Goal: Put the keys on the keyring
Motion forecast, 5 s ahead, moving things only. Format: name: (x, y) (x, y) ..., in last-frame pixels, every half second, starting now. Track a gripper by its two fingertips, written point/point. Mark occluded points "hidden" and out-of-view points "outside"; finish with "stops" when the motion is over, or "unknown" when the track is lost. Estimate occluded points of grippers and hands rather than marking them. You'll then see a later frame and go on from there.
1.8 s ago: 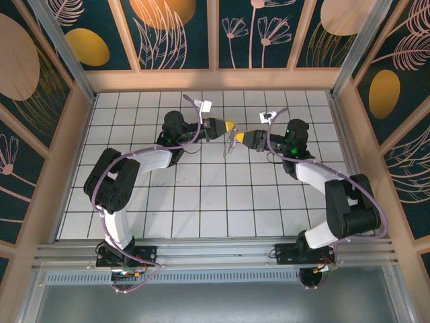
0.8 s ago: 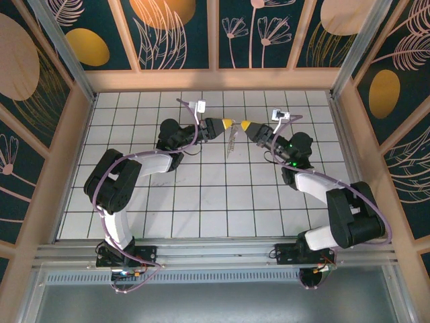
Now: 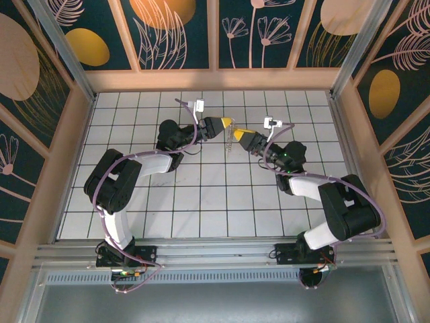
robot's right gripper: (236, 132)/(238, 131) (235, 134)/(236, 133) (235, 134)/(235, 134) (241, 135)/(243, 132) (235, 134)/(237, 131) (234, 134)/(235, 132) (233, 135)/(233, 135) (230, 138)/(230, 138) (224, 138)/(224, 138) (228, 143)/(229, 141) (242, 134)/(244, 132)

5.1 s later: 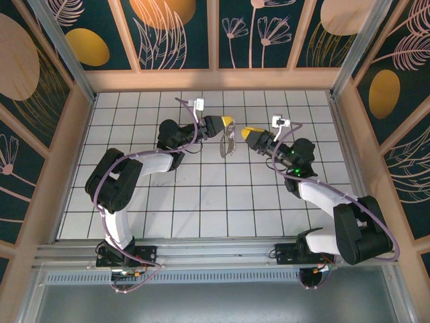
metal keyring with key: (228, 140) (227, 140) (227, 139) (225, 139) (225, 138) (228, 137) (228, 133) (230, 133) (232, 132) (239, 133) (236, 135)
robot's left gripper: (231, 119)/(231, 119) (231, 118)/(231, 118) (231, 118)/(231, 118) (231, 117)/(231, 117) (230, 117)/(230, 117) (232, 114)/(233, 114) (238, 100)/(241, 99) (241, 101)/(244, 100) (230, 103)/(234, 104) (224, 120)/(228, 121) (224, 120)/(227, 121)
robot's right gripper: (243, 130)/(246, 129) (238, 122)/(240, 123) (235, 123)/(236, 123) (233, 122)/(234, 122) (232, 120)/(232, 120) (236, 119)/(236, 119) (237, 116)/(237, 116) (238, 116)/(238, 116) (239, 116)/(239, 116) (245, 116)/(245, 116) (242, 118)/(242, 118)

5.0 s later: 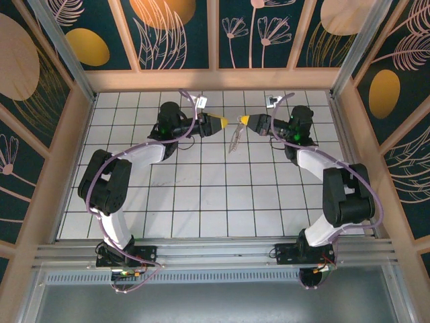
metal keyring with key: (236, 135) (232, 137) (230, 137) (226, 139) (226, 137) (226, 136) (227, 135) (227, 135) (226, 136) (225, 136) (220, 133)
robot's right gripper: (242, 118)/(242, 118) (237, 121)/(237, 121) (234, 121)/(234, 121) (230, 120)/(230, 120) (229, 121)/(229, 121) (230, 119)/(231, 119) (248, 123)/(251, 121) (237, 132)/(240, 129) (232, 129)/(234, 126) (229, 129)/(230, 127) (229, 129)/(229, 129)

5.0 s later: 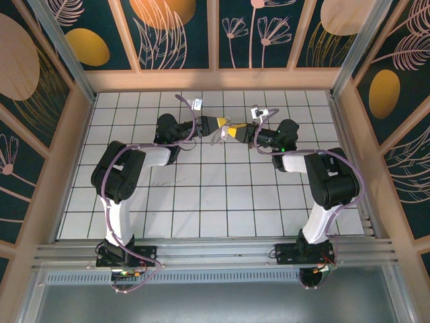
metal keyring with key: (220, 133) (222, 134) (224, 135) stops
robot's right gripper: (229, 129)/(229, 129) (231, 130)/(231, 130) (228, 132)/(228, 132) (238, 134)/(240, 132) (238, 119)/(240, 119) (232, 114)/(233, 115) (231, 115)/(232, 115) (230, 115)/(232, 116) (232, 118)/(233, 118) stops

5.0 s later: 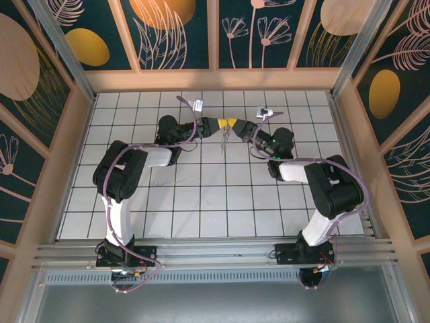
metal keyring with key: (226, 137) (226, 135) (236, 128) (232, 134) (225, 138) (220, 137) (220, 138) (221, 138) (222, 139) stops
robot's left gripper: (226, 122)/(226, 122) (226, 121)/(226, 121) (220, 118)/(221, 118) (215, 117)/(217, 118) (216, 120)/(217, 120) (217, 119)/(218, 120) (218, 120)/(218, 121) (219, 122)/(219, 122) (220, 122)/(220, 122) (222, 123)/(222, 123) (223, 124)/(223, 124)
robot's right gripper: (230, 119)/(232, 120) (231, 119)/(231, 119) (240, 110)/(240, 110) (233, 117)/(233, 117) (226, 120)/(226, 120) (222, 121)/(222, 121) (221, 120)/(221, 120) (221, 120)/(221, 120) (230, 119)/(230, 119) (236, 127)/(237, 126) (229, 133)/(229, 130)

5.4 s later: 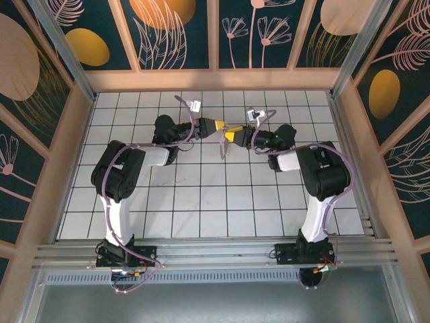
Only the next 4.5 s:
metal keyring with key: (225, 143) (221, 139) (216, 142) (215, 137) (221, 139) (223, 138) (221, 135) (219, 137) (218, 139) (216, 139)
robot's right gripper: (226, 134)/(226, 132) (226, 134)/(226, 134) (227, 137)/(227, 137) (220, 135)/(220, 135) (227, 137)/(227, 136) (241, 131)/(243, 132) (226, 116)/(228, 116) (224, 118)/(225, 118) (224, 129)/(227, 130) (227, 132)/(229, 132)

